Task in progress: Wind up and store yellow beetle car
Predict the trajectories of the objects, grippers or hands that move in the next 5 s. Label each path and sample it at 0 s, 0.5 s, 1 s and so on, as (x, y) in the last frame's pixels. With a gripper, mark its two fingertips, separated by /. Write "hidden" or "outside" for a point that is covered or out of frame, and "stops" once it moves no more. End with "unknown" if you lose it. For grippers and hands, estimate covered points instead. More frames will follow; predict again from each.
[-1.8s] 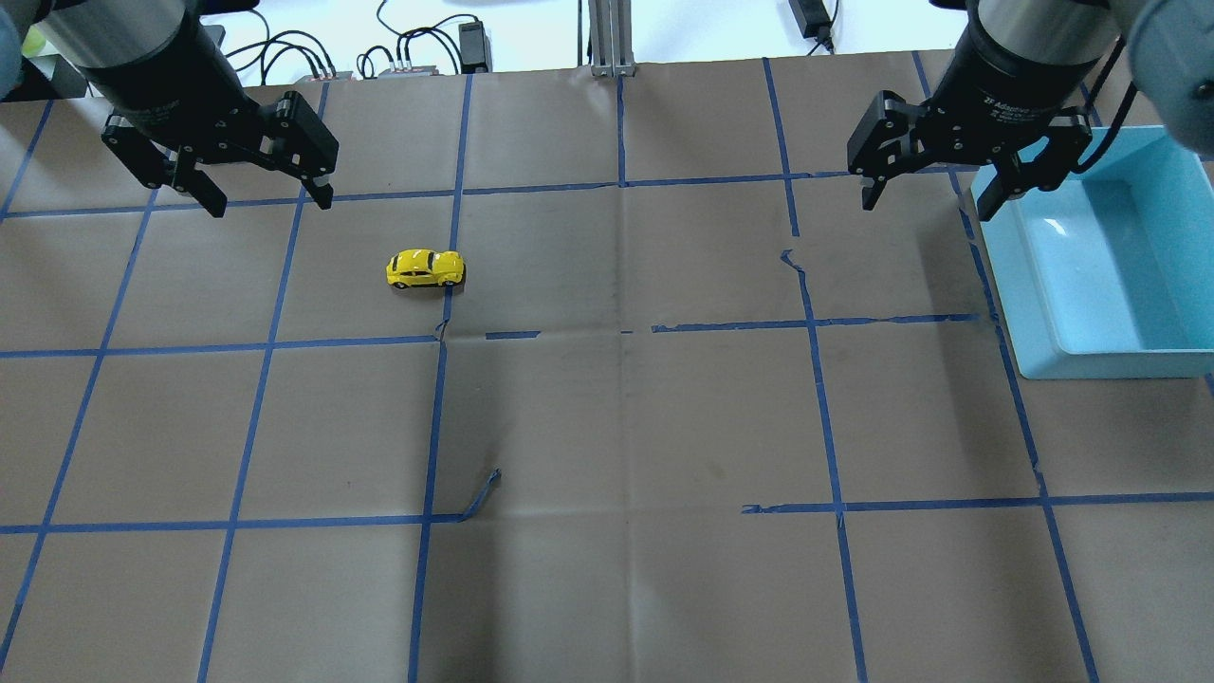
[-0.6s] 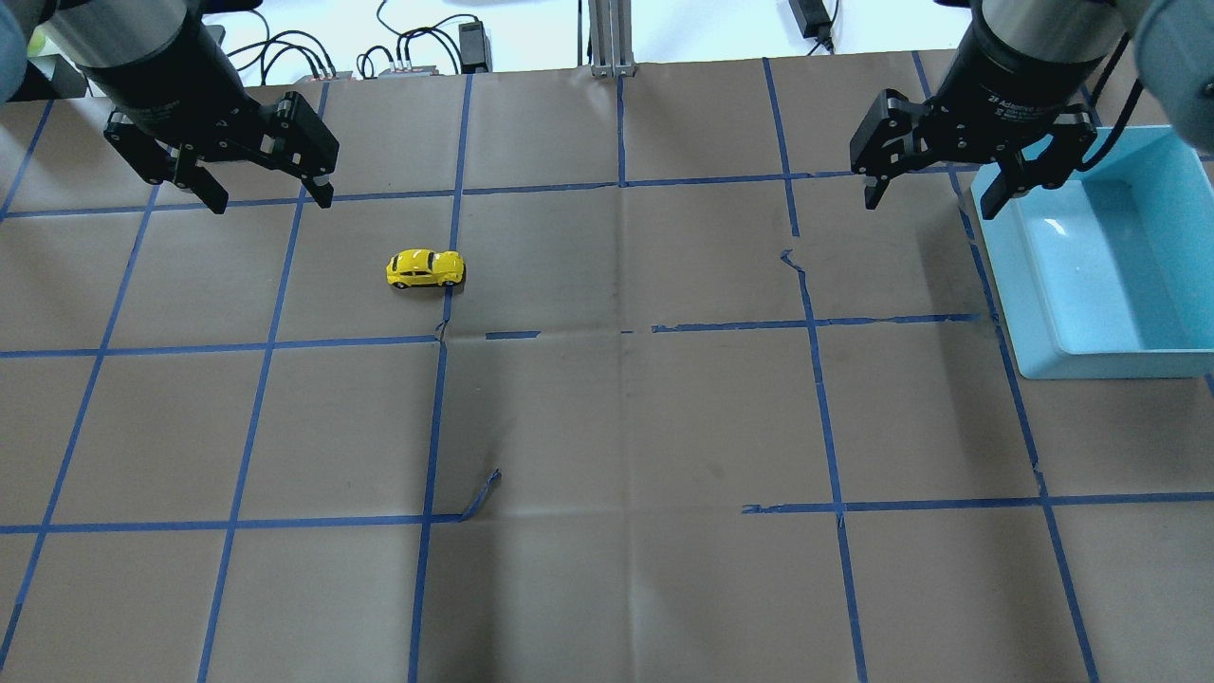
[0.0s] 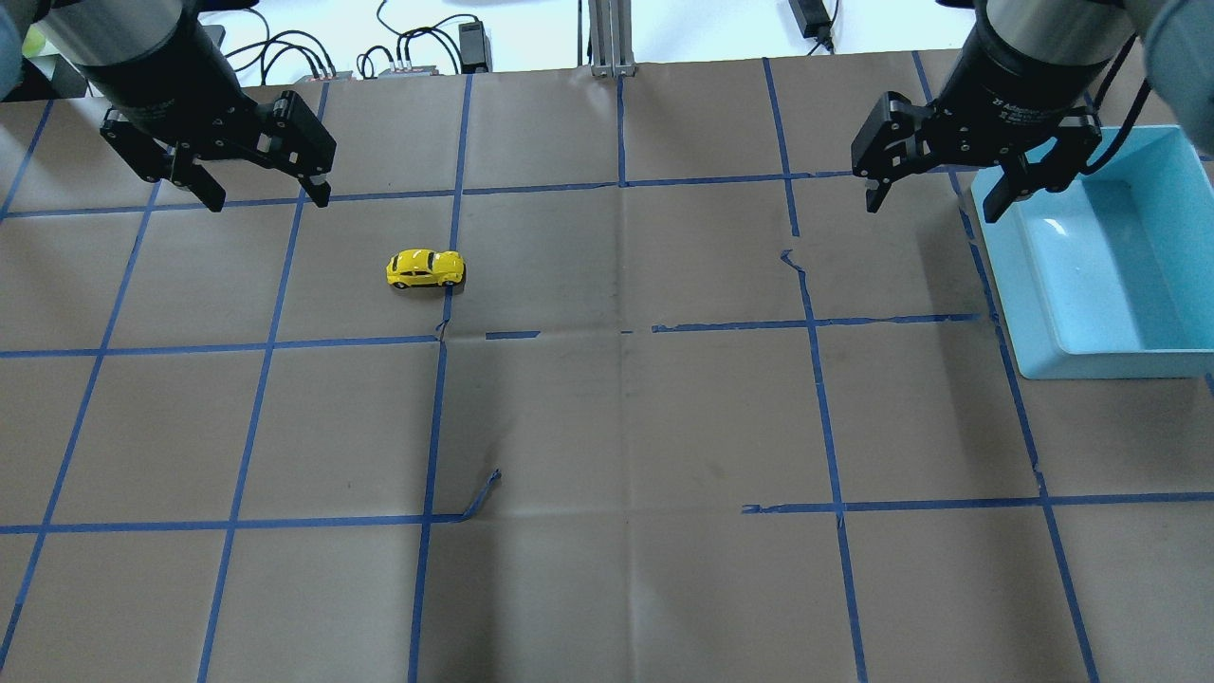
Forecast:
robot's left gripper: (226, 205)/(323, 200) (227, 202)/(322, 204) (255, 191)/(328, 221) (311, 200)/(350, 245) (357, 194)/(367, 249) (400, 200)/(394, 255) (421, 214)/(413, 268) (424, 227)/(417, 277) (422, 242)/(418, 270) (418, 236)/(415, 259) (411, 237)/(408, 260)

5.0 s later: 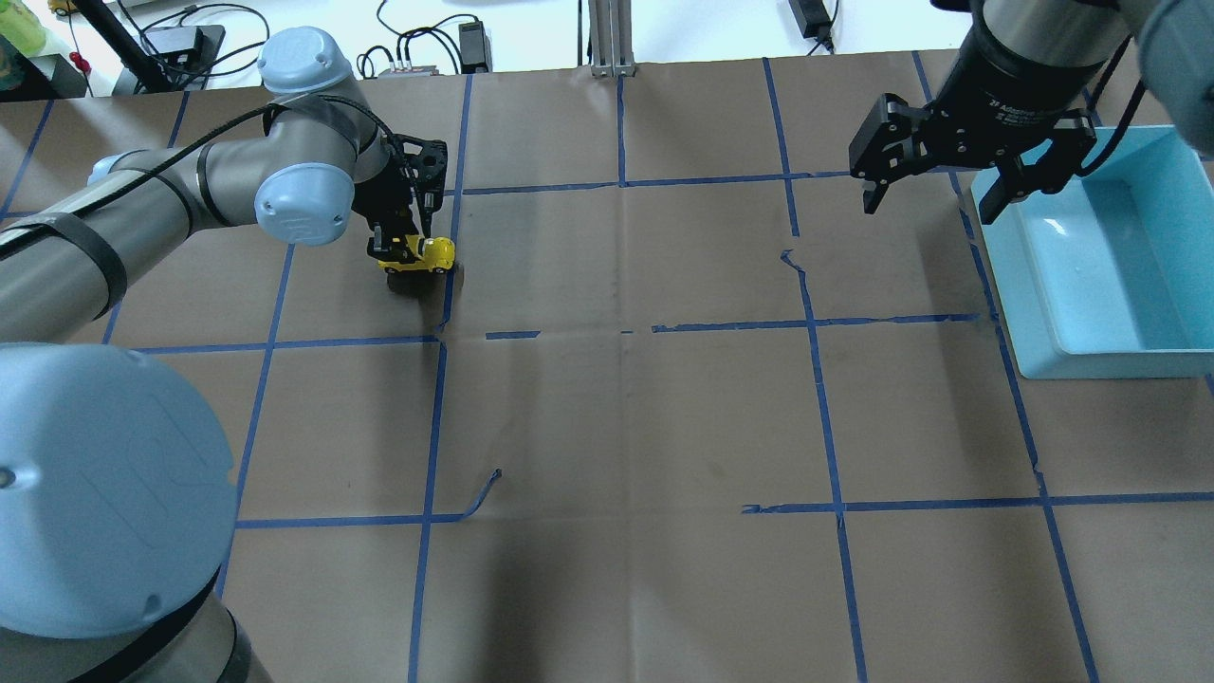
yellow beetle car: (415, 254) (417, 260) (417, 264) (414, 264) (409, 263) (401, 263) (392, 262) (384, 262) (379, 262) stops
robot's left gripper: (411, 237)/(408, 260) (411, 242)/(409, 264) (411, 245)/(408, 267) (410, 247)/(407, 269) (401, 248)/(399, 269) (392, 246)/(389, 268) (388, 245)/(385, 266) (379, 245)/(376, 266) (374, 245)/(371, 267) stops

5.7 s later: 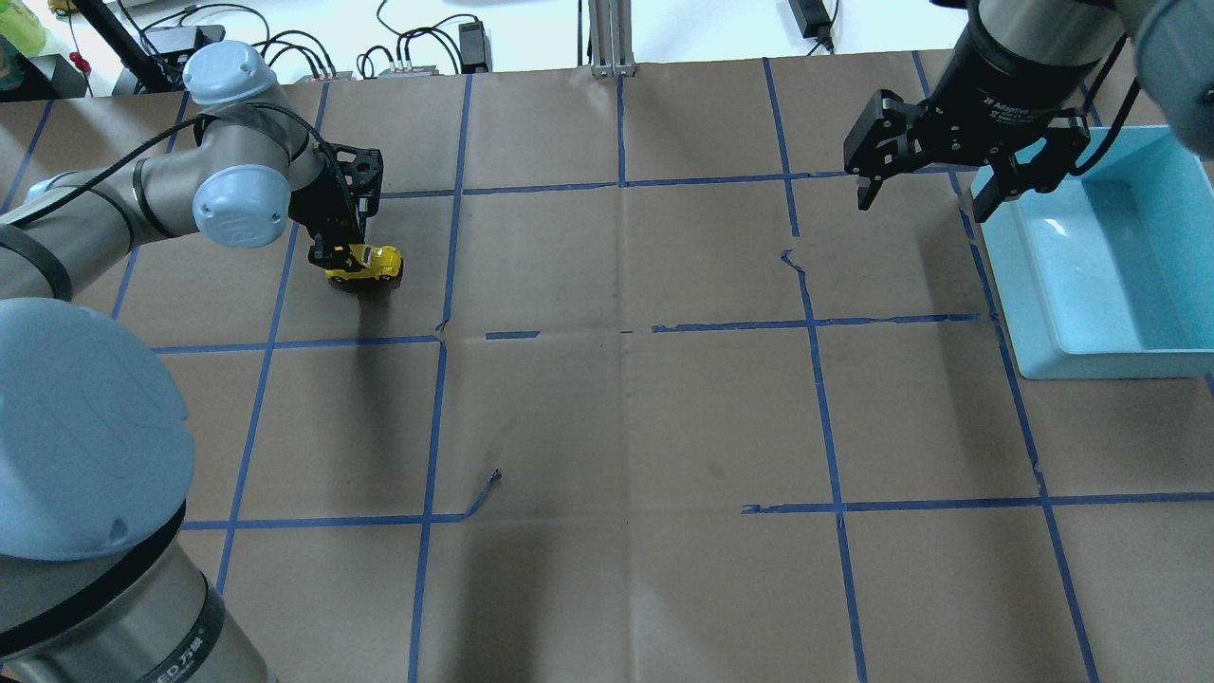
yellow beetle car: (362, 264) (457, 260) (551, 255) (647, 249) (698, 247) stops
robot's left gripper: (357, 246)/(355, 268) (348, 210)/(346, 260) (347, 174)/(389, 223) (314, 179)/(401, 195) (279, 201)/(375, 202) stops
robot's right gripper: (867, 202)/(972, 214) (866, 202)/(972, 214) (866, 202)/(971, 214) (866, 200)/(972, 210) (868, 208)/(968, 197) (874, 220)/(934, 162) (790, 216)/(817, 153) (741, 237)/(747, 175) (717, 258)/(709, 200) (710, 265)/(700, 210) (709, 267)/(700, 213)

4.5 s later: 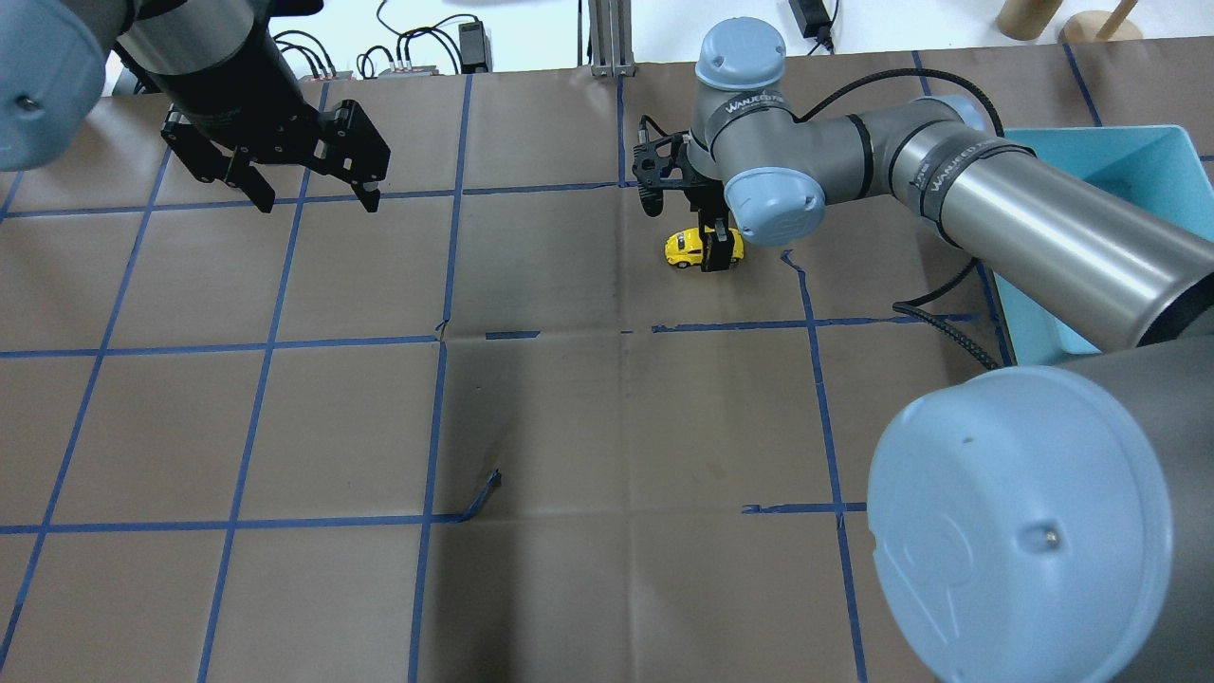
yellow beetle car: (704, 247) (704, 239) (705, 231) (719, 216) (804, 165) (946, 155) (1061, 160) (1084, 178) (1106, 234) (1106, 267) (1100, 291)
robot's right gripper: (710, 266)/(701, 211) (708, 266)/(700, 213) (713, 267)/(708, 222) (720, 229)/(718, 202) (813, 182)/(814, 154) (952, 171)/(960, 145) (1055, 171)/(1079, 154) (1071, 187)/(1107, 182) (1089, 238)/(1126, 238) (1095, 276)/(1130, 276) (1086, 293)/(1121, 293)

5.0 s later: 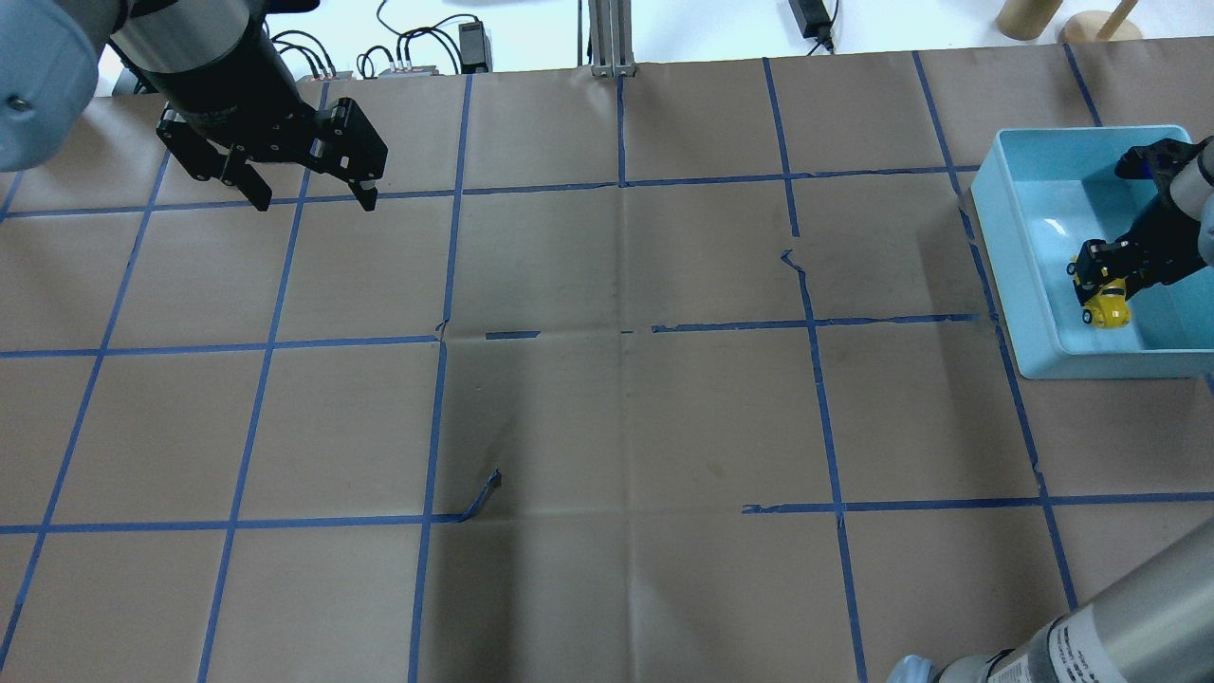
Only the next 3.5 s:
robot's right gripper: (1086, 293)/(1121, 293) (1087, 264)/(1159, 265) (1102, 194)/(1187, 199) (1010, 147)/(1107, 159) (854, 165)/(950, 174) (796, 205)/(891, 211) (804, 225)/(900, 225) (817, 221)/(913, 220)

